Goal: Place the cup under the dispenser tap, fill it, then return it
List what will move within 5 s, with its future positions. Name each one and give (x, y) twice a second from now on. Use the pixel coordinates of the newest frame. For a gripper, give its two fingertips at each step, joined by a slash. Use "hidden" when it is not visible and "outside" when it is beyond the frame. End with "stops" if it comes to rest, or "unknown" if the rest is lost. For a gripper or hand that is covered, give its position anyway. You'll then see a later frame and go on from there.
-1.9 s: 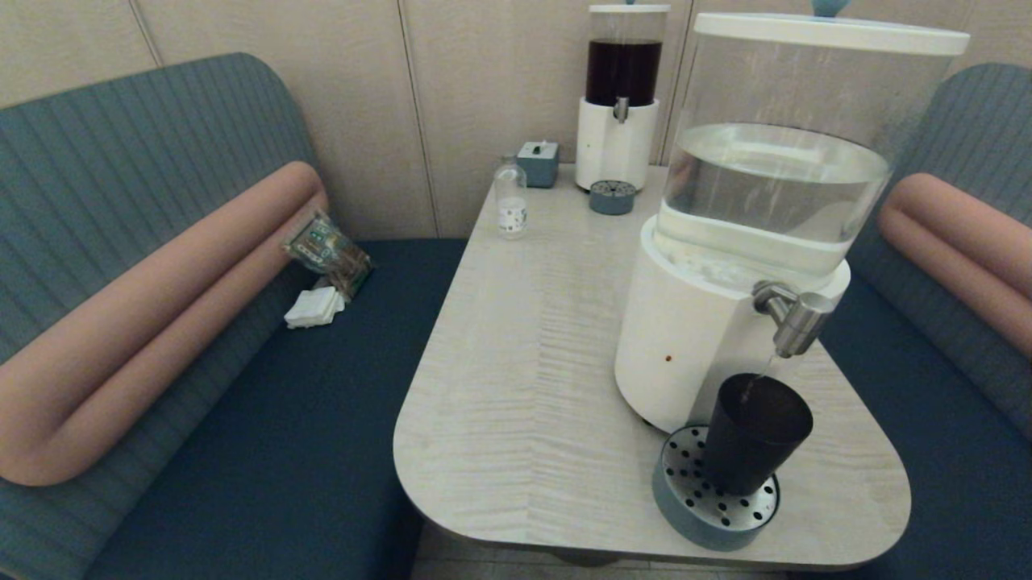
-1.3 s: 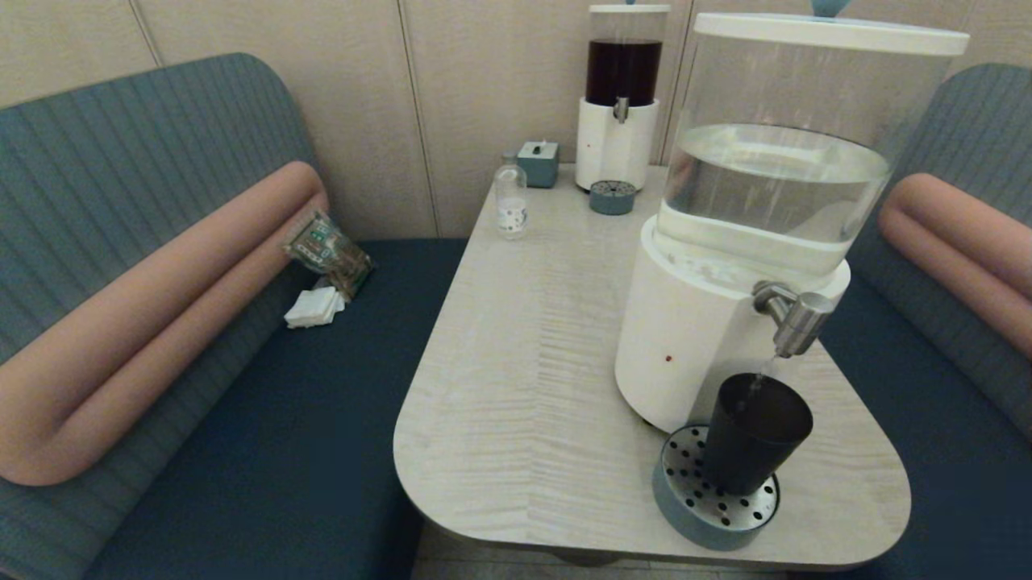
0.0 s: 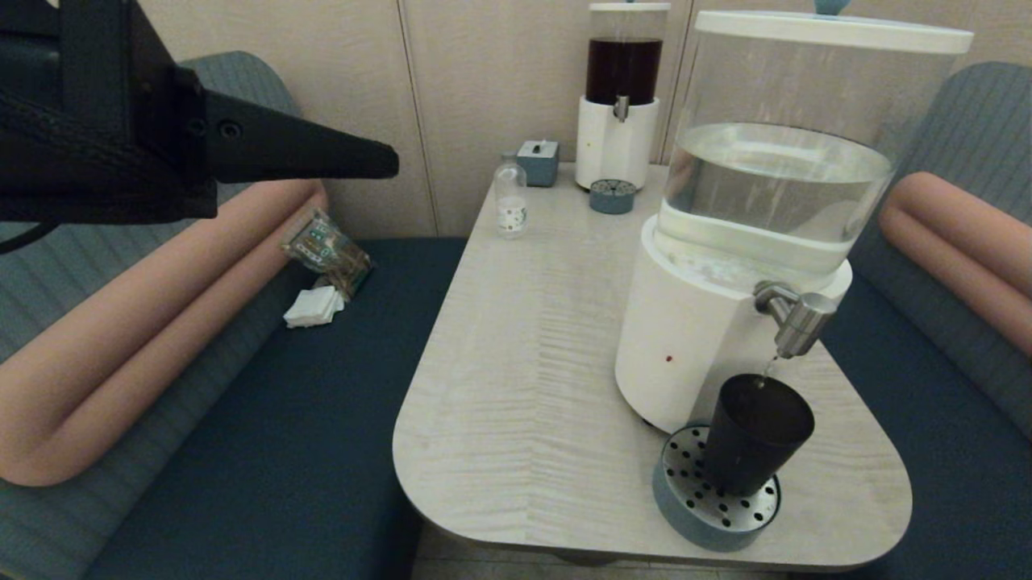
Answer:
robot's left gripper: (391, 152)/(391, 151) (494, 309)/(496, 310) (658, 296)/(660, 297) (728, 316)/(730, 317) (730, 286)/(732, 287) (732, 286)/(733, 287) (743, 288)/(745, 289) (761, 289)/(763, 290) (772, 288)/(774, 289) stops

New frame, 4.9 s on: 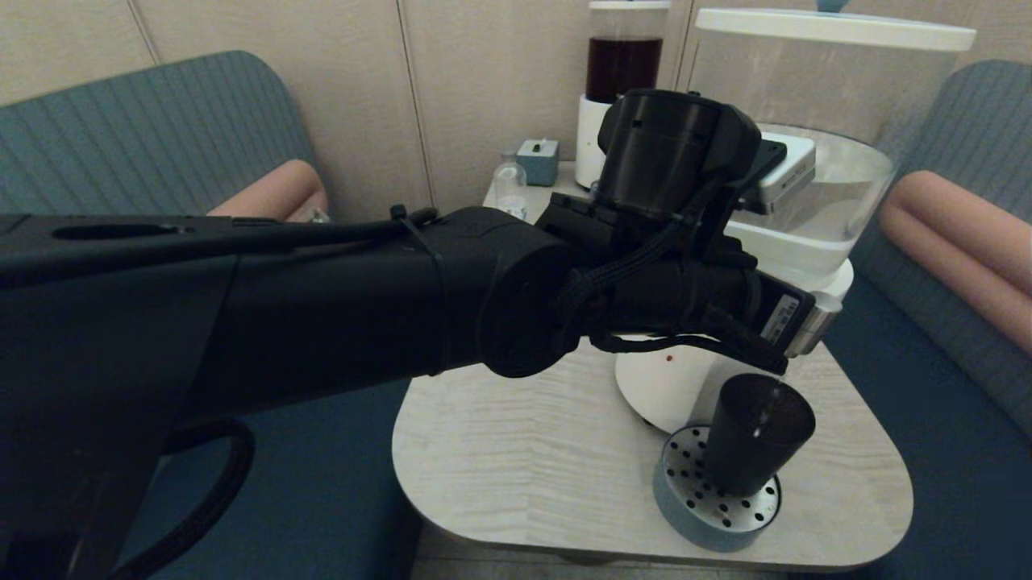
robot's left gripper: (776, 288)/(778, 289) (780, 282)/(782, 283) (781, 282)/(783, 283) (779, 285)/(781, 286) (764, 296)/(766, 298) (757, 295)/(759, 297) (765, 287)/(767, 288) (781, 283)/(783, 285) (787, 284)/(789, 285) (793, 278)/(795, 279) (794, 268)/(796, 269)

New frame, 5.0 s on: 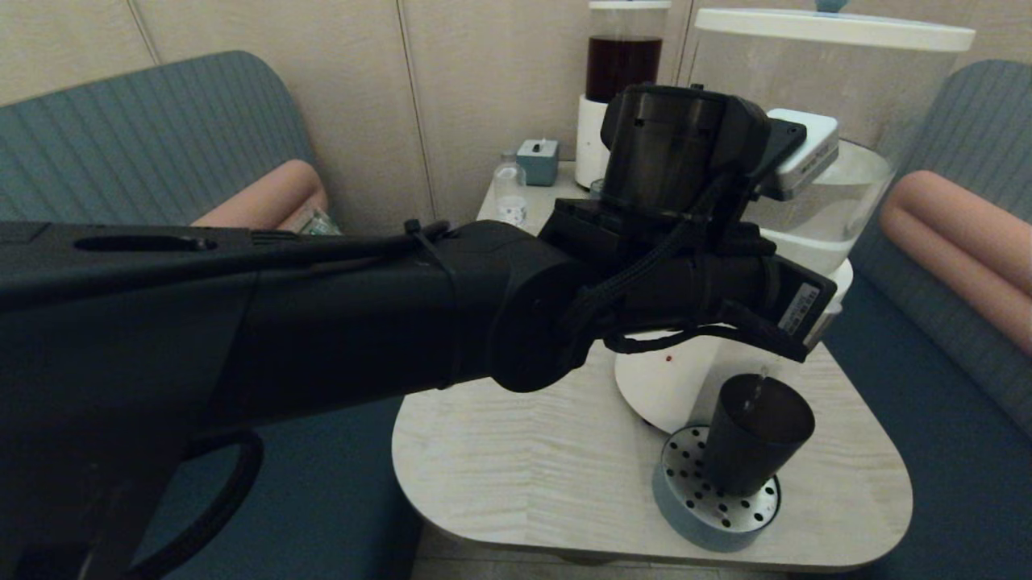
robot's left gripper: (794, 268)/(796, 269) (780, 270)/(782, 271) (774, 285)/(776, 287) (779, 287)/(781, 288) (783, 286)/(785, 287) (785, 291)/(787, 292) (790, 286)/(792, 288) (794, 290)/(796, 291) (792, 289)/(794, 290) (791, 291)/(792, 292) (755, 322)/(757, 324)

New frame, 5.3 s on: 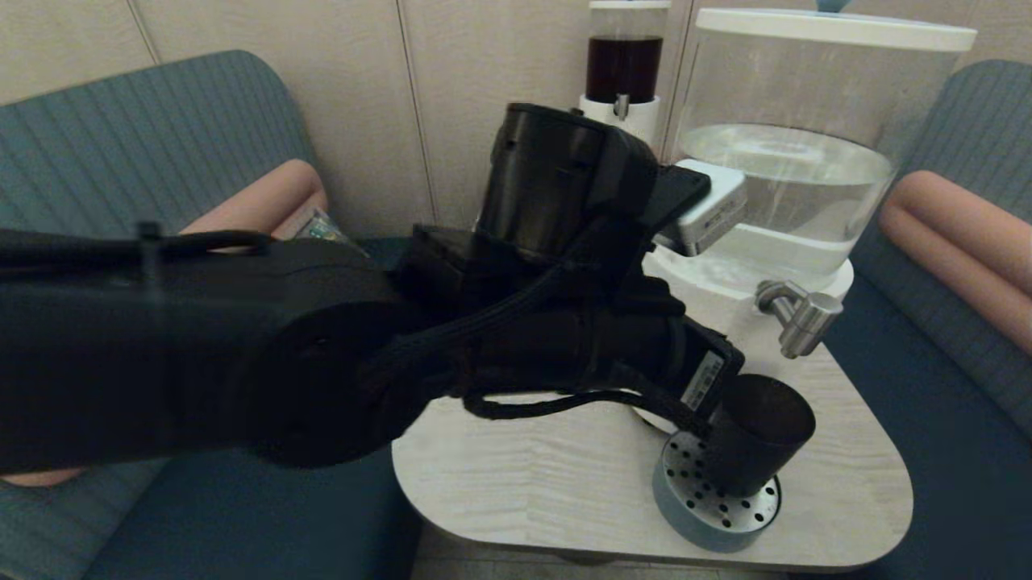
robot's left gripper: (722, 334)/(724, 336) (546, 465)/(548, 468) (504, 467)/(506, 470) (592, 430)/(594, 433) (597, 431)/(638, 495) (622, 408)/(679, 490) (649, 404)/(713, 486) (655, 386)/(722, 457) (652, 387)/(720, 456) (654, 385)/(722, 453) (656, 382)/(724, 447)

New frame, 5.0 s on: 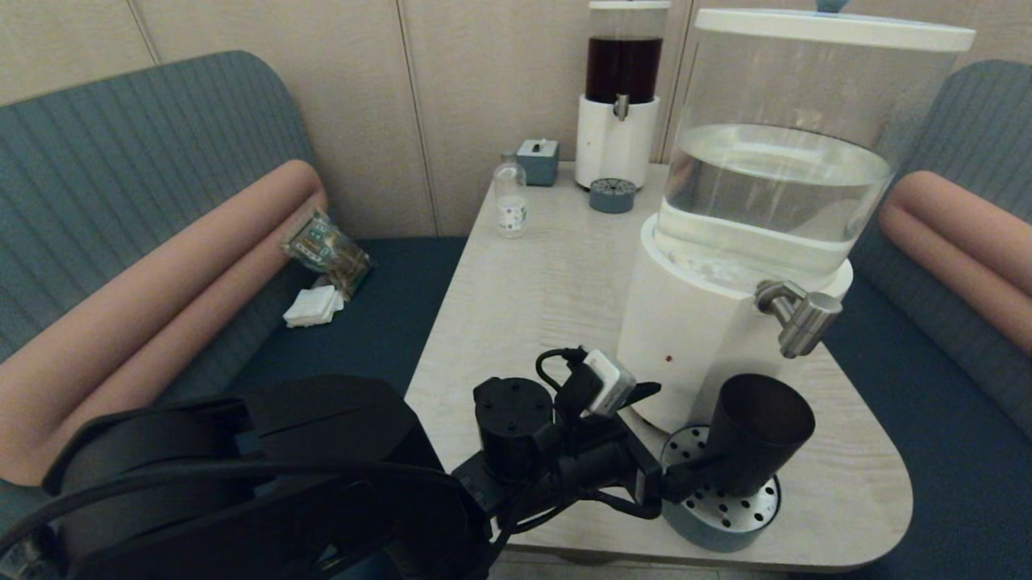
robot's left gripper: (656, 382)/(724, 447) (658, 383)/(725, 447) (657, 375)/(726, 433) (642, 401)/(709, 462) (624, 410)/(693, 478) (635, 399)/(706, 467) (673, 404)/(749, 475) (689, 403)/(765, 475) (694, 399)/(770, 468) (699, 390)/(775, 456) (699, 388)/(774, 450)

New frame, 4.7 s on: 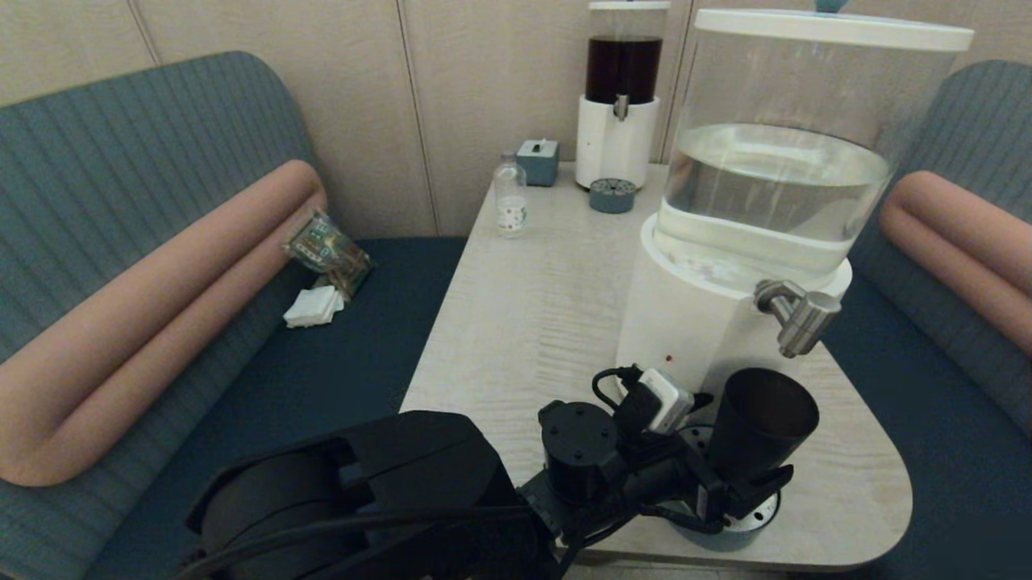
black cup: (763, 427) (755, 420) (747, 413) (744, 413) (745, 417) (732, 407) (699, 393) (628, 361) (551, 325) (512, 299) (498, 281)
robot's left gripper: (700, 389)/(775, 453) (700, 385)/(776, 447) (706, 380)/(768, 427) (713, 384)/(758, 417) (716, 395)/(761, 430) (711, 389)/(759, 426) (678, 377)/(723, 410) (606, 342)/(645, 365) (533, 309)/(566, 324) (500, 286)/(531, 297) (488, 269)/(517, 278)

